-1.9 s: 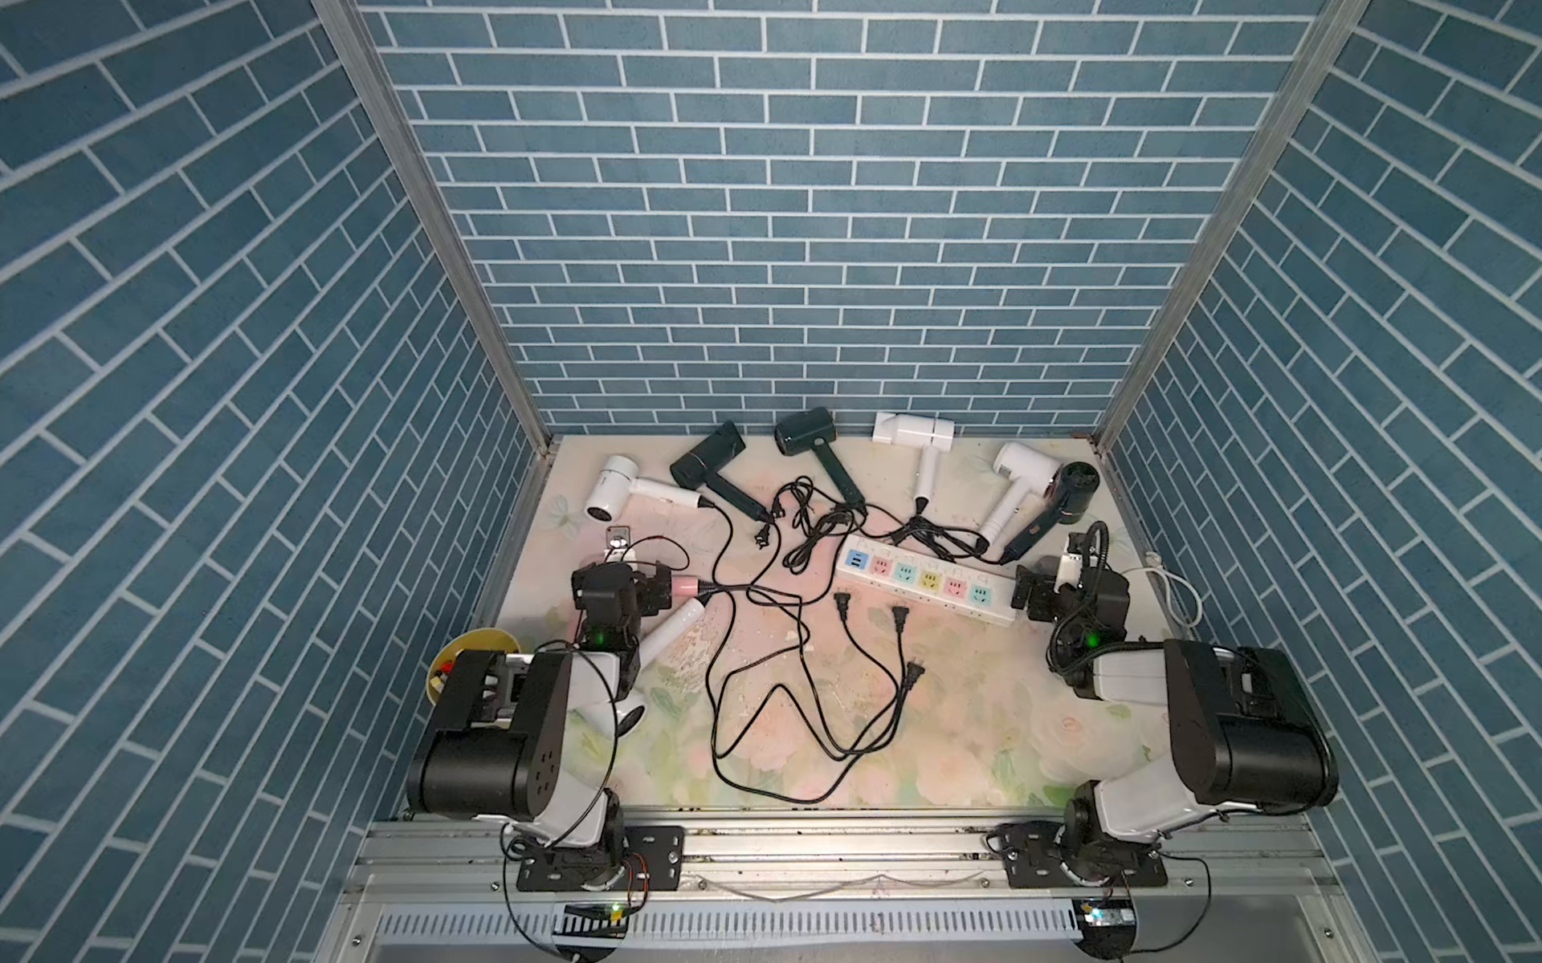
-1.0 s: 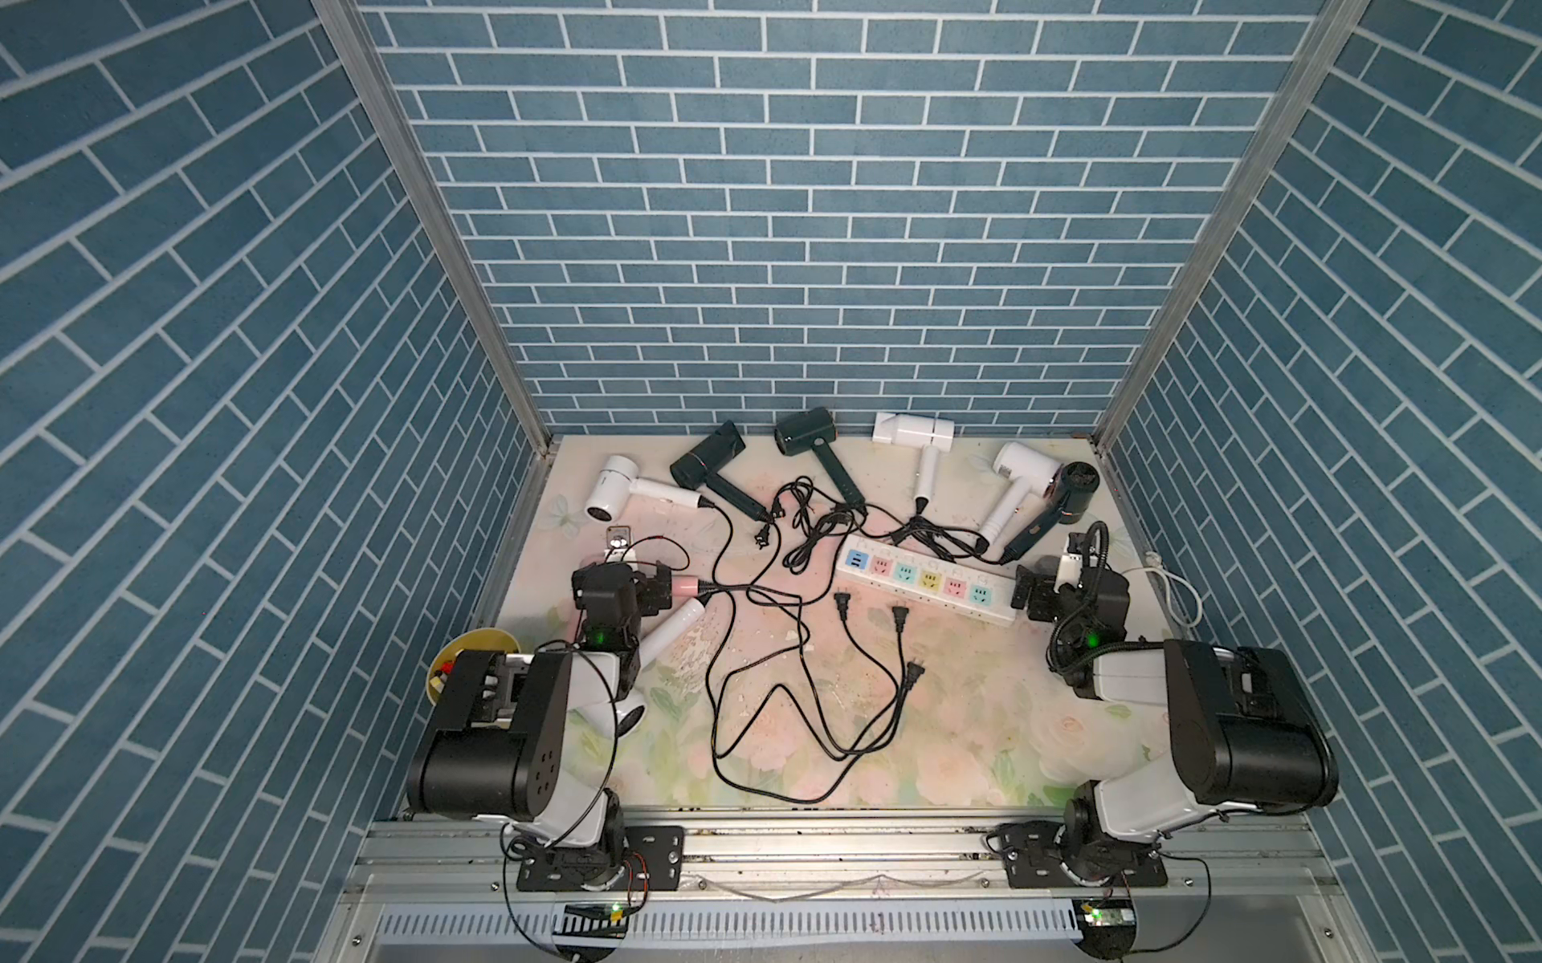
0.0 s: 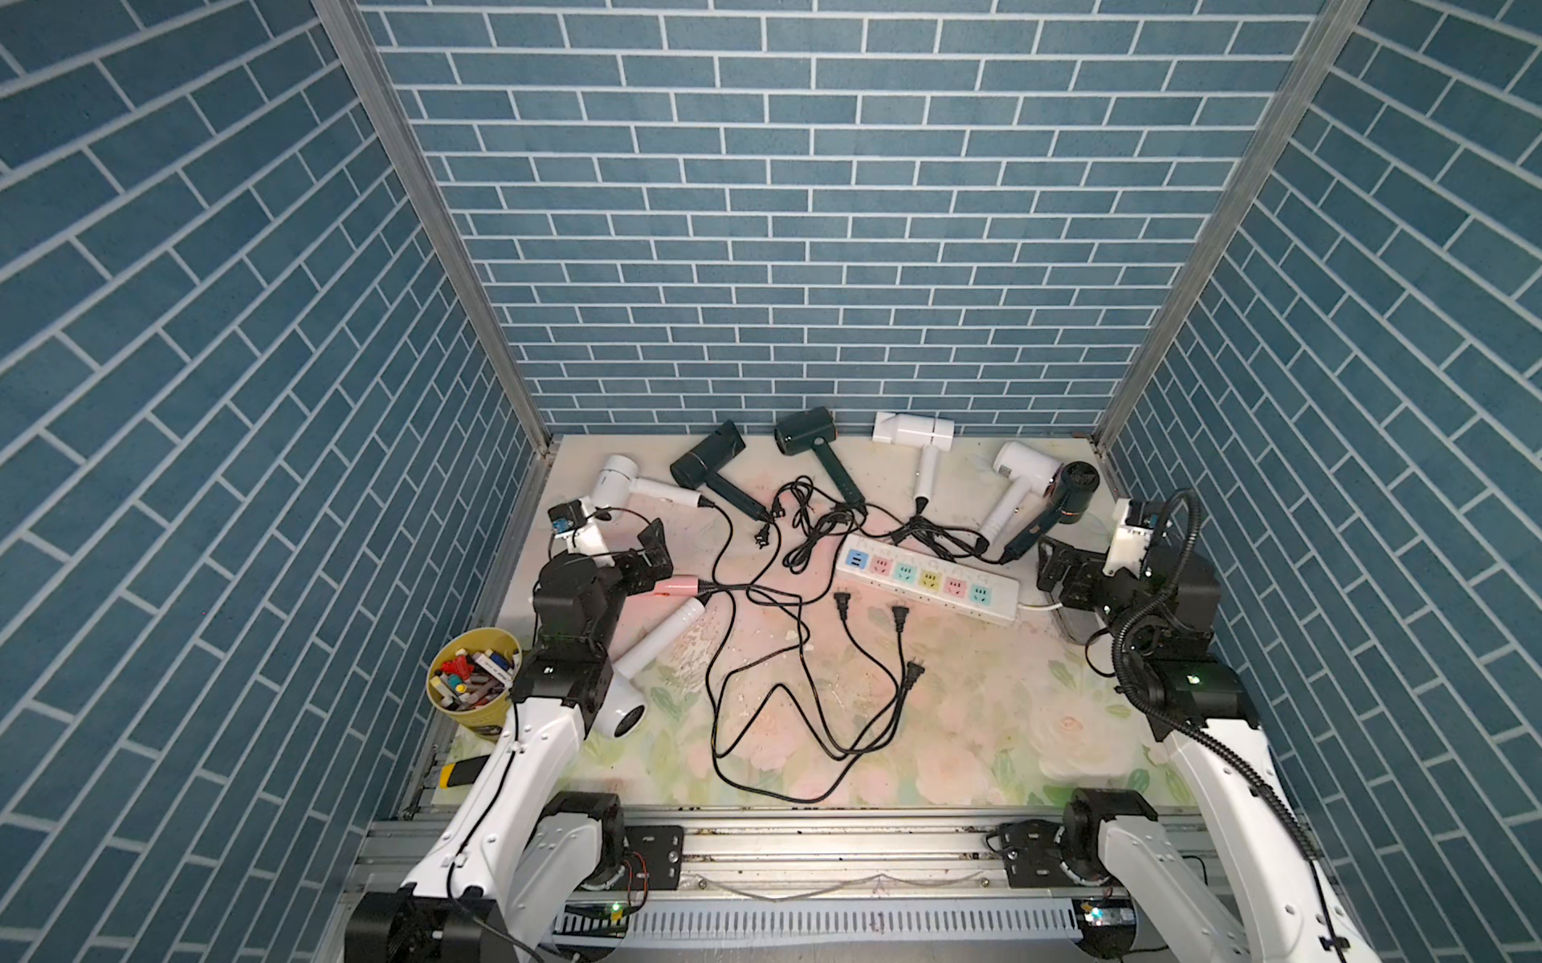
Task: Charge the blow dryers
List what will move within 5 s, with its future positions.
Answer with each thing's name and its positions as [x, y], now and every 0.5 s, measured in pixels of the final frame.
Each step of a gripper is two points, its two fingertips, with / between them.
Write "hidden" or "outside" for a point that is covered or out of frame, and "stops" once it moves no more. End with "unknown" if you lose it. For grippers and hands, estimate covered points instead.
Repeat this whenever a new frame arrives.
robot's left gripper: [599, 536]/[659, 522] [663, 544]/[715, 536] [663, 580]/[710, 559] [697, 580]/[746, 568] [717, 577]/[768, 572] stops
robot's right gripper: [1042, 540]/[1106, 552] [1059, 601]/[1120, 631] [1033, 615]/[1089, 647] [984, 585]/[1039, 607] [978, 545]/[1022, 558] [983, 509]/[1012, 520] [981, 496]/[998, 503] [974, 489]/[1010, 505] [910, 524]/[946, 528] [887, 556]/[921, 558] [883, 570]/[924, 568]

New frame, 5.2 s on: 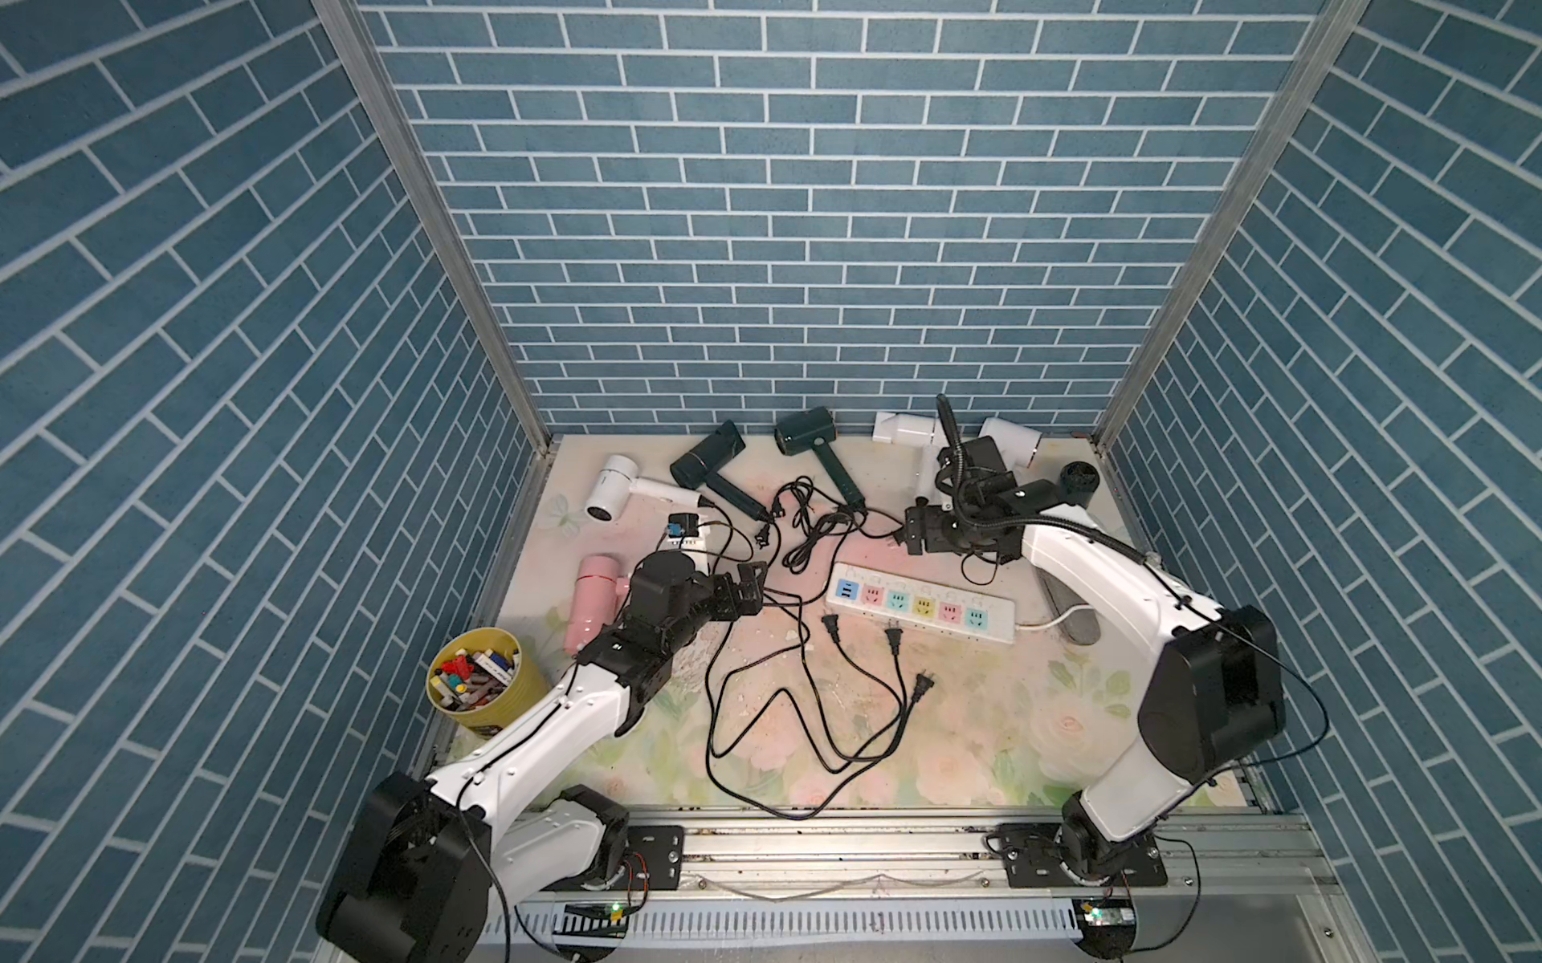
black plug of dark green dryer: [901, 534] [901, 534] [901, 534] [906, 532] [906, 532] [906, 530] [917, 533] [935, 538] [953, 543] stops
robot's left gripper: [711, 567]/[765, 566] [725, 576]/[779, 579] [726, 574]/[782, 577] [726, 574]/[781, 577] [726, 575]/[781, 579] [725, 574]/[781, 578] [726, 575]/[781, 578] [733, 576]/[788, 578] [741, 577]/[795, 583] [828, 568]/[871, 574] [899, 552]/[928, 557]
robot's right gripper: [906, 537]/[962, 535] [963, 543]/[1006, 552] [951, 534]/[971, 538] [967, 540]/[968, 540] [920, 525]/[936, 532] [904, 530]/[920, 542] [900, 519]/[905, 525] [907, 512]/[911, 517] [947, 530]/[951, 535] [951, 557]/[954, 561] [948, 548]/[951, 552]

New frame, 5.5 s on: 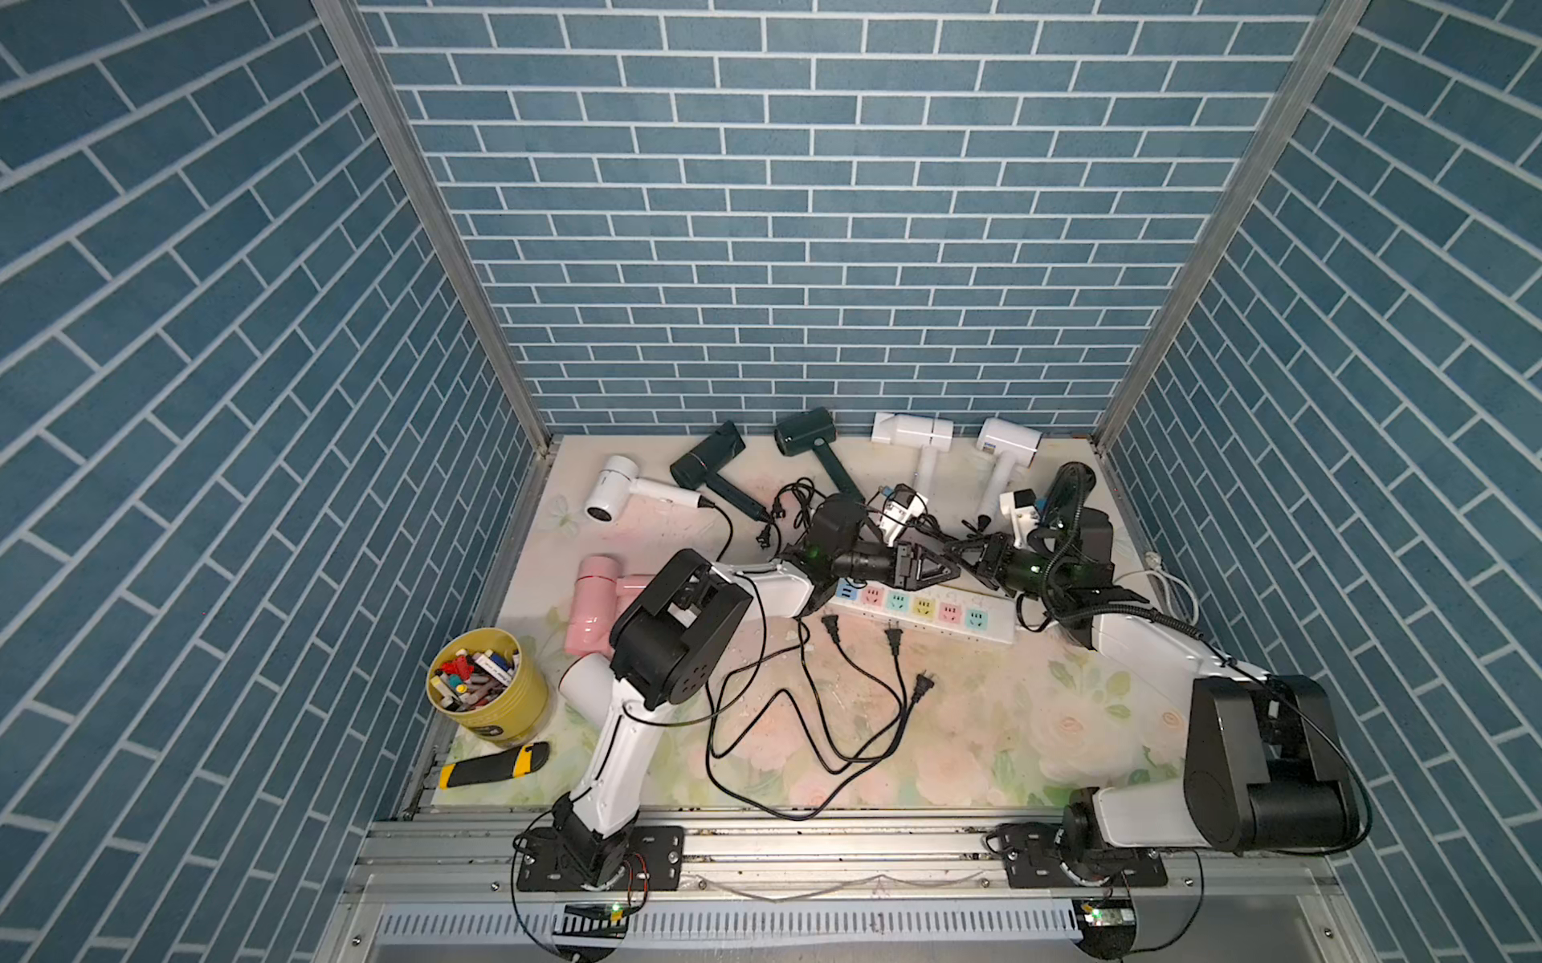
black plug of dark green dryer: [957, 554] [952, 555] [948, 559] [944, 568] [940, 576] [938, 578] [935, 578] [945, 576] [958, 575] stops
robot's left gripper: [946, 566]/[958, 569] [953, 572]/[955, 573] [929, 589]/[933, 591] [937, 575]/[941, 579] [924, 578]/[939, 593] [901, 555]/[926, 578] [901, 581]/[919, 596] [905, 583]/[915, 592] [911, 588]/[921, 599] [962, 576]/[971, 587] [959, 576]/[966, 582]
robot's right gripper: [945, 547]/[948, 550] [943, 547]/[945, 549] [952, 540]/[976, 562] [960, 554]/[980, 583] [961, 561]/[977, 590] [965, 573]/[984, 599] [964, 576]/[983, 601] [963, 579]/[982, 603] [963, 575]/[979, 597] [980, 567]/[995, 593] [989, 567]/[1000, 592]

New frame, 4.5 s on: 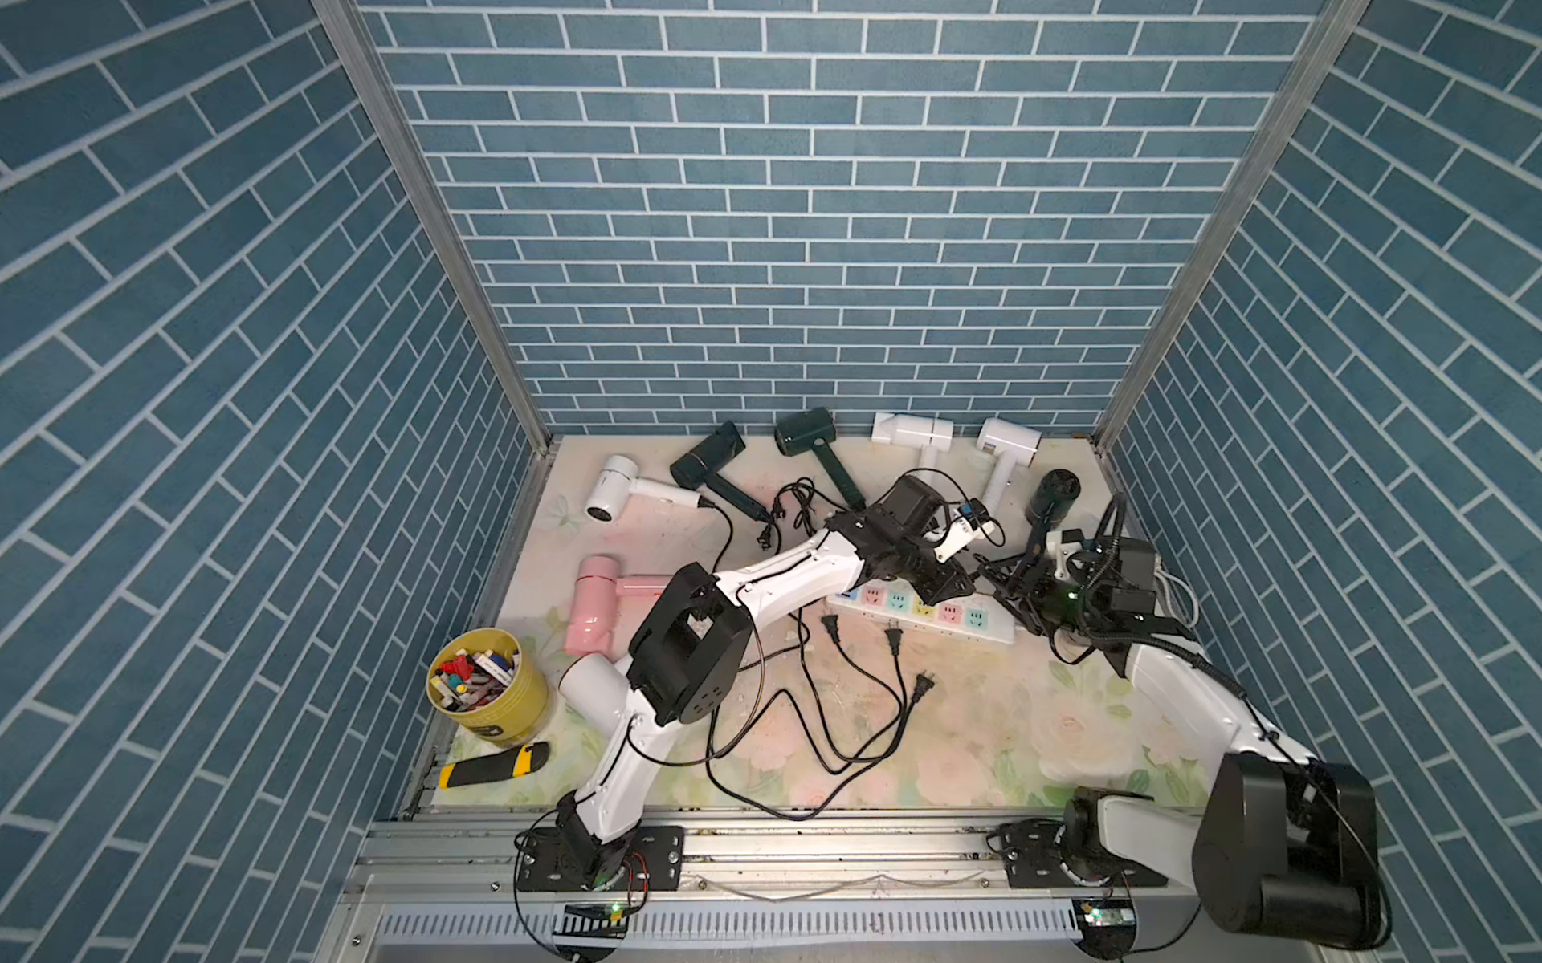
black plug of dark green dryer: [971, 573] [964, 575] [969, 573] [973, 571] [973, 572] [978, 578] [1003, 589] [1006, 602] stops
robot's left gripper: [962, 576]/[971, 587] [959, 576]/[966, 582] [968, 573]/[974, 577] [976, 567]/[980, 570] [975, 573]/[980, 575] [956, 573]/[974, 581] [911, 549]/[949, 570] [956, 574]/[990, 606] [984, 596]/[1002, 617] [989, 609]/[995, 617] [984, 613]/[990, 621]
robot's right gripper: [980, 567]/[995, 593] [989, 567]/[1000, 592] [988, 565]/[991, 582] [988, 556]/[988, 568] [986, 558]/[985, 566] [988, 569]/[989, 572] [1018, 578]/[1020, 580] [1018, 592]/[1020, 595] [1015, 592]/[1017, 595] [1011, 595]/[1013, 598] [996, 593]/[1003, 606]

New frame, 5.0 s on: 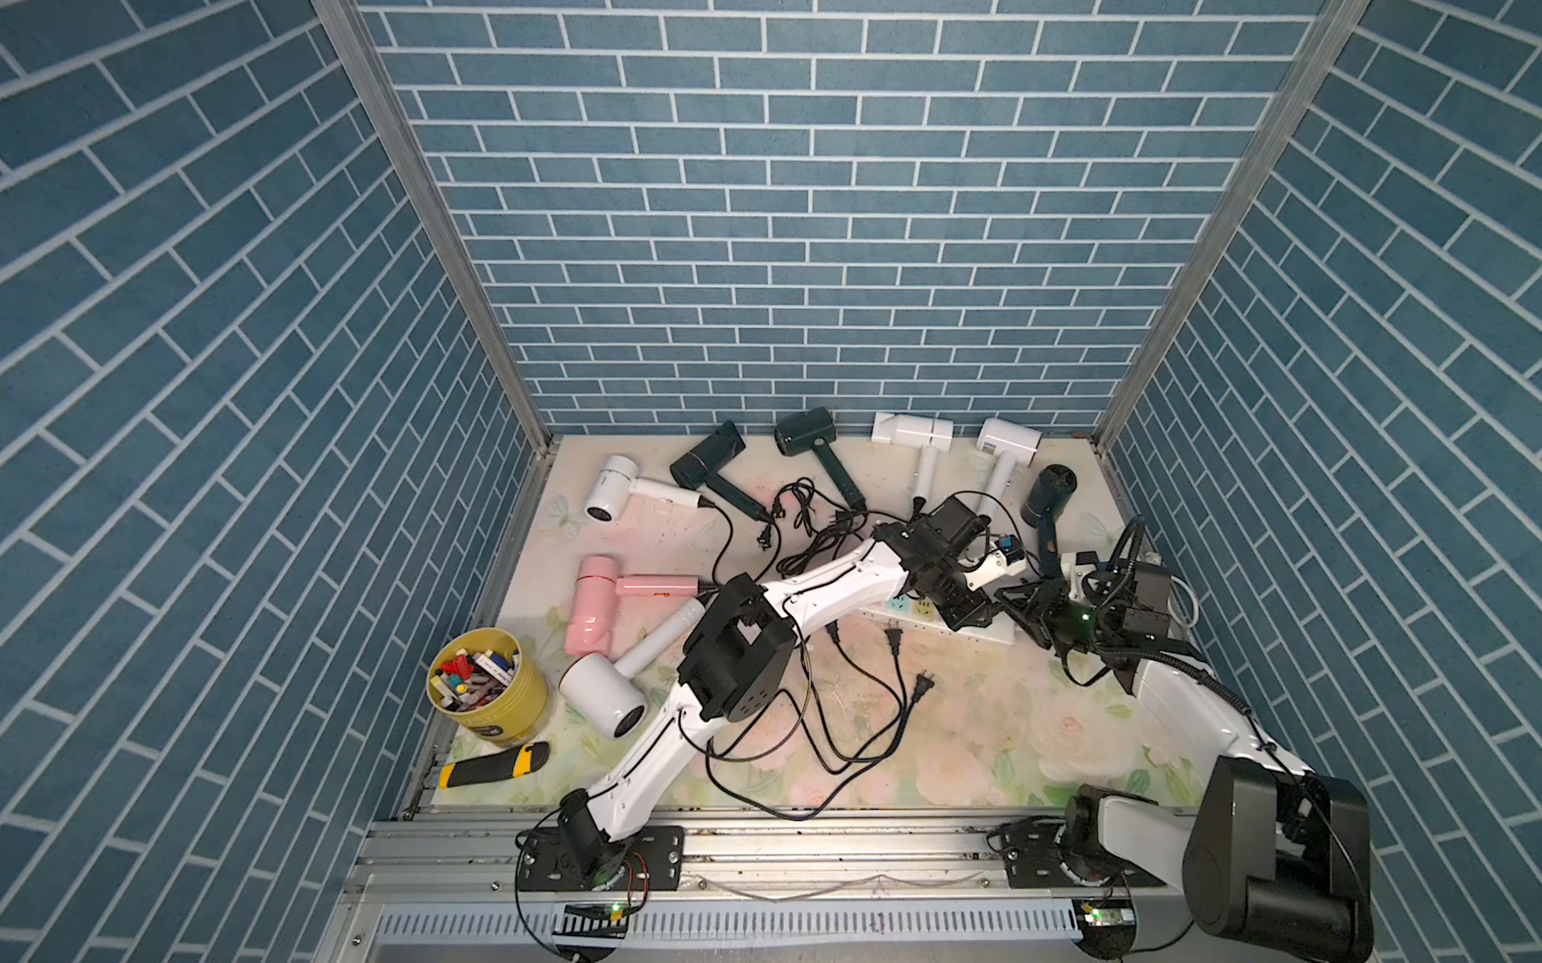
robot's left gripper: [984, 613]/[990, 621] [987, 616]/[992, 624] [981, 609]/[997, 633] [882, 567]/[928, 611] [754, 602]/[809, 624] [766, 588]/[822, 607] [766, 587]/[822, 607] [768, 584]/[823, 603] [764, 581]/[820, 601] stops

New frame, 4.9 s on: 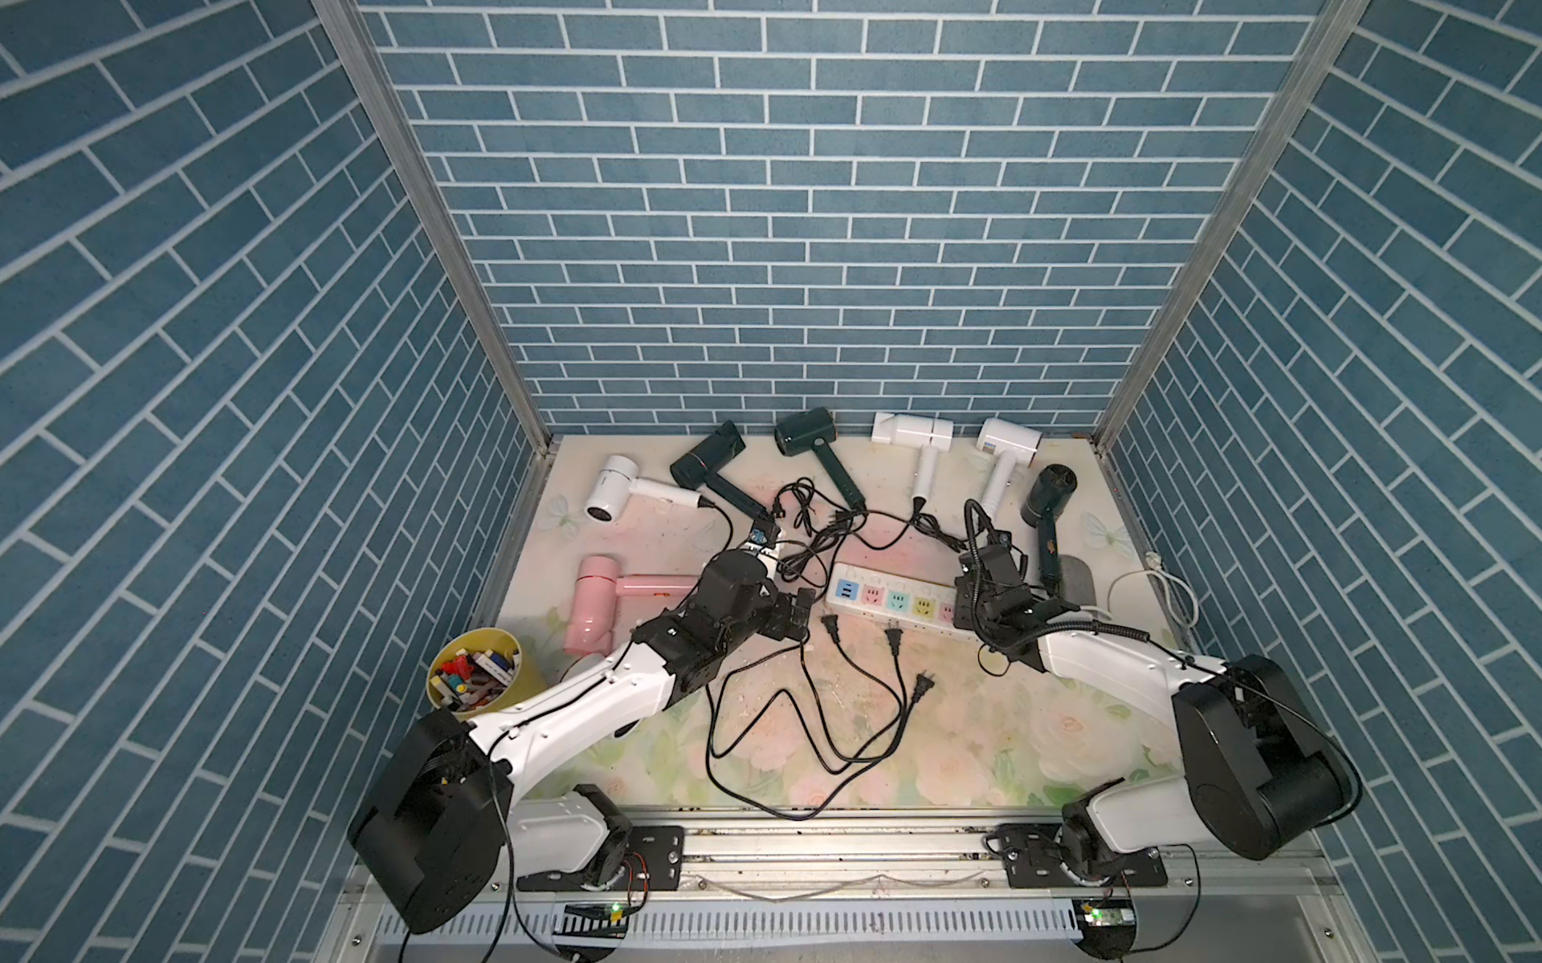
robot's left gripper: [756, 573]/[813, 592] [755, 574]/[812, 593] [754, 576]/[811, 596] [755, 579]/[811, 599] [756, 576]/[812, 596] [756, 570]/[813, 590] [775, 582]/[829, 603] [812, 596]/[860, 614] [824, 605]/[872, 618] [842, 603]/[890, 613] [767, 562]/[824, 575]
robot's right gripper: [974, 601]/[983, 602] [972, 604]/[982, 605] [970, 611]/[980, 613] [968, 619]/[977, 621] [960, 621]/[992, 626] [929, 622]/[974, 627] [894, 649]/[931, 655] [931, 641]/[971, 650] [937, 613]/[980, 626] [970, 569]/[1025, 590] [936, 521]/[974, 534]

